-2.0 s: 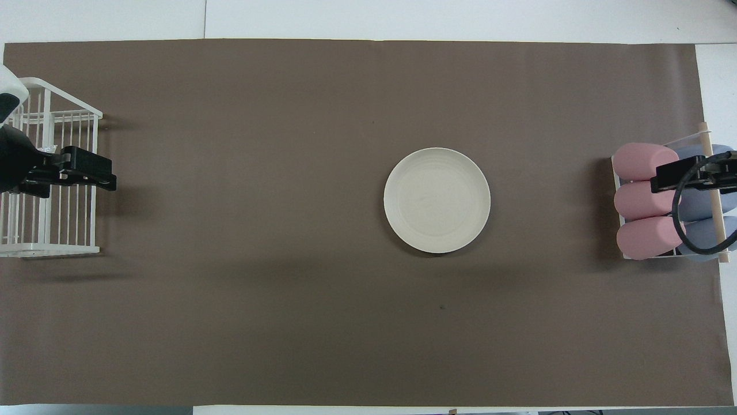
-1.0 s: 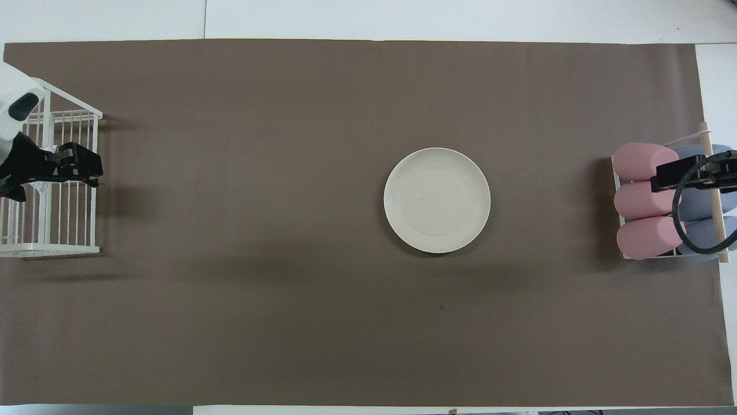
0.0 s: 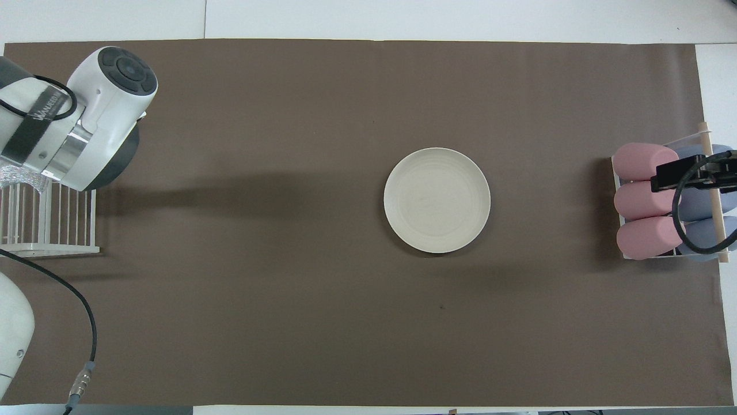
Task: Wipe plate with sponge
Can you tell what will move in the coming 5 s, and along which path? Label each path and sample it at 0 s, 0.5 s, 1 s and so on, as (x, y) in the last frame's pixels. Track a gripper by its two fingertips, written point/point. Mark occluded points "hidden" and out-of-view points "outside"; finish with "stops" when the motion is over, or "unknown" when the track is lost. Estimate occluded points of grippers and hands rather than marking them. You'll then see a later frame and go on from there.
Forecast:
silver mesh sponge: (20, 172) (20, 172) (21, 172) (38, 177) (92, 184) (154, 179) (229, 212) (289, 256) (316, 276) (324, 283) (323, 285)
robot's left gripper: (78, 165)/(20, 150) (69, 167)/(17, 152) (35, 163)/(32, 162) (36, 162)/(32, 161) (105, 173)/(102, 173) (150, 166)/(149, 168) (213, 205)/(213, 207) (270, 248)/(270, 249) (299, 272)/(299, 272) (302, 275)/(303, 275) (303, 278)/(303, 278)
robot's right gripper: (721, 184)/(656, 183) (721, 184)/(656, 183) (721, 184)/(656, 183) (721, 184)/(656, 183) (720, 185)/(655, 182) (681, 208)/(619, 188) (621, 227)/(566, 188) (510, 268)/(474, 209) (412, 296)/(394, 230) (355, 330)/(341, 266) (344, 320)/(332, 259)

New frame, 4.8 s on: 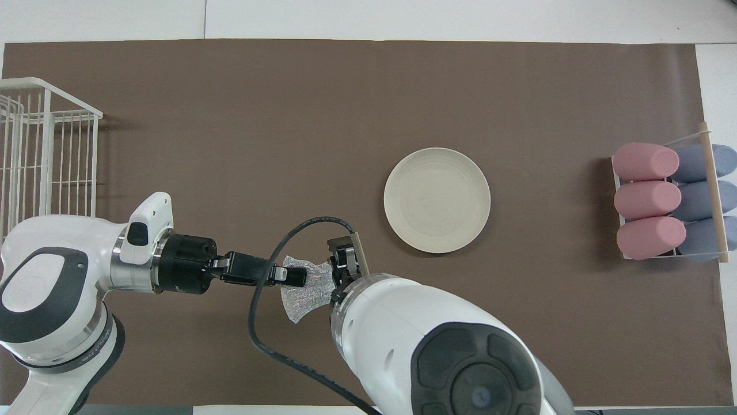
silver mesh sponge: (324, 284) (322, 287) (319, 293) (328, 289) (379, 235) (400, 225) (423, 216) (445, 209) (434, 213) (426, 215) (440, 210)
robot's left gripper: (303, 277)/(303, 277) (301, 279)/(301, 280) (303, 286)/(303, 286) (295, 284)/(297, 288) (281, 283)/(282, 289) (272, 289)/(259, 292) (248, 281)/(222, 280) (229, 257)/(190, 260) (217, 247)/(178, 255) stops
robot's right gripper: (348, 322)/(336, 259) (337, 319)/(327, 271) (331, 295)/(329, 288) (339, 289)/(337, 284) (398, 219)/(396, 215) (404, 219)/(403, 216) (428, 215)/(427, 212) (453, 204)/(451, 202) (437, 212)/(435, 209) (418, 220)/(417, 217) (456, 201)/(454, 198)

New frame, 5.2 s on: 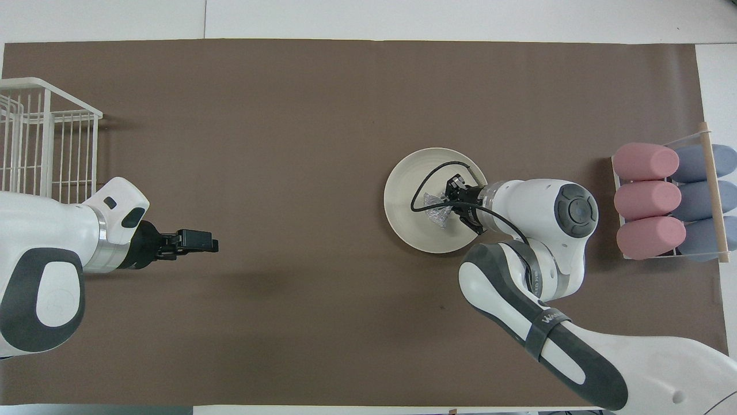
silver mesh sponge: (442, 209) (407, 227) (390, 219) (345, 226) (313, 239) (314, 238) (314, 237) (315, 237) (315, 234) (302, 223) (253, 224)
robot's left gripper: (214, 245)/(175, 253) (214, 245)/(175, 253) (214, 245)/(175, 253) (246, 237)/(220, 256) (257, 242)/(245, 257) (281, 238)/(269, 254) (303, 238)/(292, 252) (301, 243)/(300, 244) (298, 237)/(298, 239) (276, 227)/(275, 229) (246, 228)/(244, 229)
robot's right gripper: (447, 205)/(445, 202) (411, 224)/(410, 221) (402, 217)/(400, 213) (355, 227)/(353, 222) (326, 241)/(324, 237) (327, 239)/(326, 235) (328, 238)/(327, 234) (329, 238)/(328, 233) (390, 220)/(370, 190) (503, 195)/(457, 157) (614, 191)/(553, 176)

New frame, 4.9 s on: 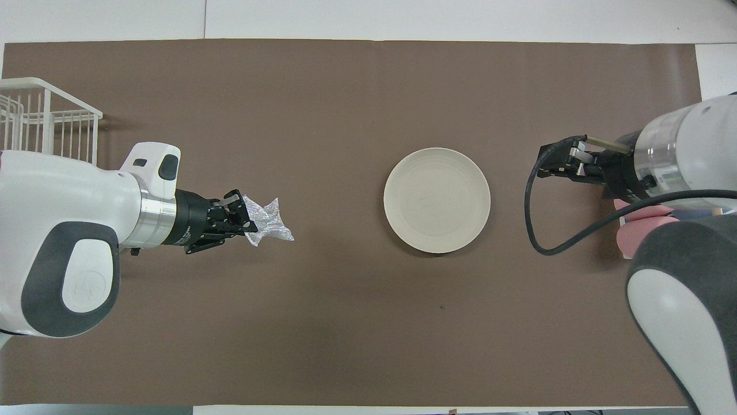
silver mesh sponge: (265, 221) (196, 238) (136, 246) hidden hidden hidden hidden hidden (25, 158) hidden (25, 158)
robot's left gripper: (252, 226)/(250, 228) (190, 234)/(187, 235) (118, 237)/(114, 238) (28, 198)/(24, 199) (30, 166)/(27, 166) (28, 165)/(25, 165) (42, 166)/(12, 164) (59, 166)/(2, 162) (93, 168)/(34, 176) (95, 172)/(30, 191) (87, 200)/(23, 219)
robot's right gripper: (603, 189)/(543, 170) (645, 199)/(583, 199) (642, 178)/(583, 190) (673, 188)/(615, 195) (687, 203)/(627, 207) (689, 199)/(628, 202) (697, 198)/(635, 201) stops

